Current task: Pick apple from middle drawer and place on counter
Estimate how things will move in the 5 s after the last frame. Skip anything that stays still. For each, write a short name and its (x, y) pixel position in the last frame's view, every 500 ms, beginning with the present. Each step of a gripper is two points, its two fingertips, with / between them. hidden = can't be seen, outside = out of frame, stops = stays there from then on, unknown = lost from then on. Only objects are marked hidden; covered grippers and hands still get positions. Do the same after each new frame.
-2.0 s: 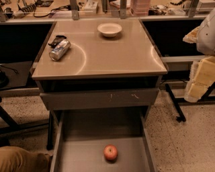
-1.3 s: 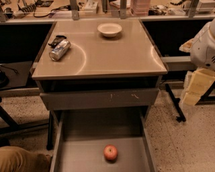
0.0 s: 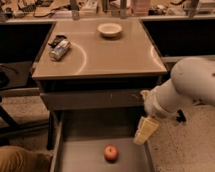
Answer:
robot gripper: (137, 142)/(141, 93) (130, 145)/(134, 98) (123, 148)/(126, 103) (116, 154)/(121, 113) (109, 159)/(116, 122) (104, 164)/(113, 129) (104, 165)/(116, 132) (103, 165)/(116, 134) (100, 167)/(113, 136) (99, 164)/(110, 138) (97, 162)/(106, 141)

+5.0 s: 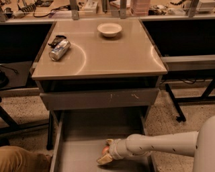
red apple: (109, 153) (109, 153) (109, 153) (110, 144) (113, 126) (114, 120) (117, 105) (117, 89) (118, 87) (122, 65) (123, 54)
robot gripper: (97, 162)/(106, 141) (97, 160)/(105, 142) (97, 159)/(103, 145) (99, 150)/(104, 136) (102, 131)/(106, 117) (102, 126)/(107, 112) (104, 113)/(108, 95) (103, 100)/(107, 79) (103, 98)/(107, 77) (109, 76)/(113, 55) (112, 62)/(115, 44)

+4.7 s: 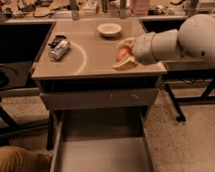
red apple: (126, 56) (122, 53) (118, 52) (112, 52) (109, 51) (109, 51) (109, 51) (108, 51) (107, 49) stops
robot gripper: (113, 67)/(117, 47) (111, 60)/(114, 43) (107, 56)/(110, 43) (102, 55)/(104, 43) (99, 53)/(100, 43) (99, 53)/(100, 43) (98, 53)/(100, 43) (98, 53)/(100, 42) (99, 56)/(103, 38) (102, 56)/(109, 28) (107, 45)/(115, 9)

